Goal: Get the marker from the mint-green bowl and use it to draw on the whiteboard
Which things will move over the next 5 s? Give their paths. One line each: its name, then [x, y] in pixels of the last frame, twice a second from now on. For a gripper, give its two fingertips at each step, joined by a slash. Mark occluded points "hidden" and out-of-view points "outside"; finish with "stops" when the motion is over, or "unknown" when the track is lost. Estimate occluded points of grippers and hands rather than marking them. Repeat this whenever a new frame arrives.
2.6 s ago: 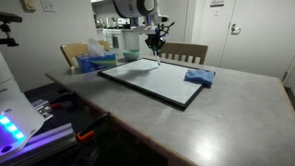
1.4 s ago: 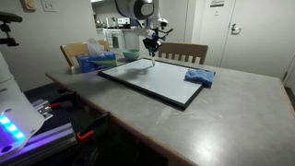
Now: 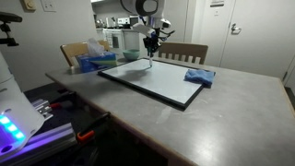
green and white marker: [151, 58] [153, 59] [155, 59] [157, 59] [158, 59] [160, 59] [160, 58] [160, 57] [160, 55] [147, 50] [138, 51]
gripper: [152, 57]/[150, 56] [153, 57]/[151, 56] [156, 58]/[154, 57] [159, 58]/[156, 57] [159, 58]/[157, 57] [161, 57]/[158, 56] [161, 56]/[158, 56] [161, 56]/[158, 55] [162, 54]/[159, 53] [148, 49]/[146, 48] [138, 49]/[136, 48]

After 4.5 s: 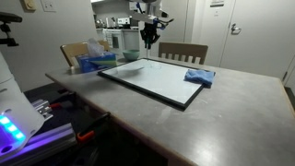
green and white marker: [148, 50] [138, 51] [134, 55] [136, 56] [138, 57] stops
gripper: [150, 49]/[147, 48] [138, 49]/[136, 48] [135, 54]/[132, 53] [137, 54]/[135, 53] [139, 55]/[137, 54] [140, 55]/[137, 54] [139, 56]/[136, 55] stops

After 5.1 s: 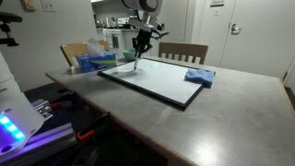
green and white marker: [137, 59] [139, 59] [140, 60] [144, 60] [148, 61] [151, 61] [154, 61] [156, 61] [159, 61] stops
gripper: [139, 58]/[137, 57] [141, 59]/[138, 57] [143, 60]/[140, 58] [146, 60]/[143, 59] [150, 61]/[147, 59] [154, 60]/[151, 60] [156, 60]/[153, 59] [159, 60]/[156, 59] [162, 59]/[158, 59] [164, 58]/[160, 58] [164, 58]/[161, 58]

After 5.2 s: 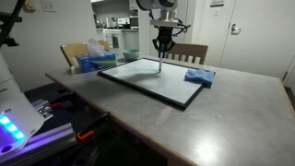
green and white marker: [161, 60] [158, 60] [155, 59] [151, 58] [147, 57] [144, 57] [139, 57] [138, 56] [143, 48] [142, 40] [137, 37]
gripper: [164, 58]/[160, 58] [161, 58]/[158, 57] [158, 57]/[154, 57] [154, 56]/[151, 56] [151, 56]/[148, 55] [146, 55]/[143, 55] [141, 55]/[138, 54] [139, 55]/[137, 54] [145, 47]/[142, 46] [144, 36]/[141, 36] [139, 36]/[136, 35]

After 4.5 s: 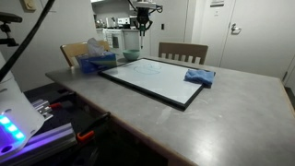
green and white marker: [142, 39] [136, 37] [134, 41] [132, 45] [131, 44] [131, 42] [132, 42] [131, 45] [131, 46] [133, 40] [135, 40]
gripper: [144, 36]/[141, 36] [138, 36]/[136, 35] [133, 42]/[131, 41] [133, 45]/[131, 45] [132, 45]/[130, 45] [132, 42]/[129, 41] [134, 41]/[131, 41] [133, 47]/[131, 46] [132, 45]/[130, 45] [136, 38]/[133, 37] [137, 39]/[134, 39]

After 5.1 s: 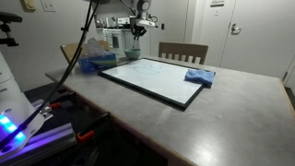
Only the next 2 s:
green and white marker: [135, 41] [137, 50] [135, 52] stops
gripper: [137, 40]/[134, 40] [139, 49]/[137, 49] [140, 50]/[135, 50] [142, 47]/[132, 45] [144, 39]/[132, 37]

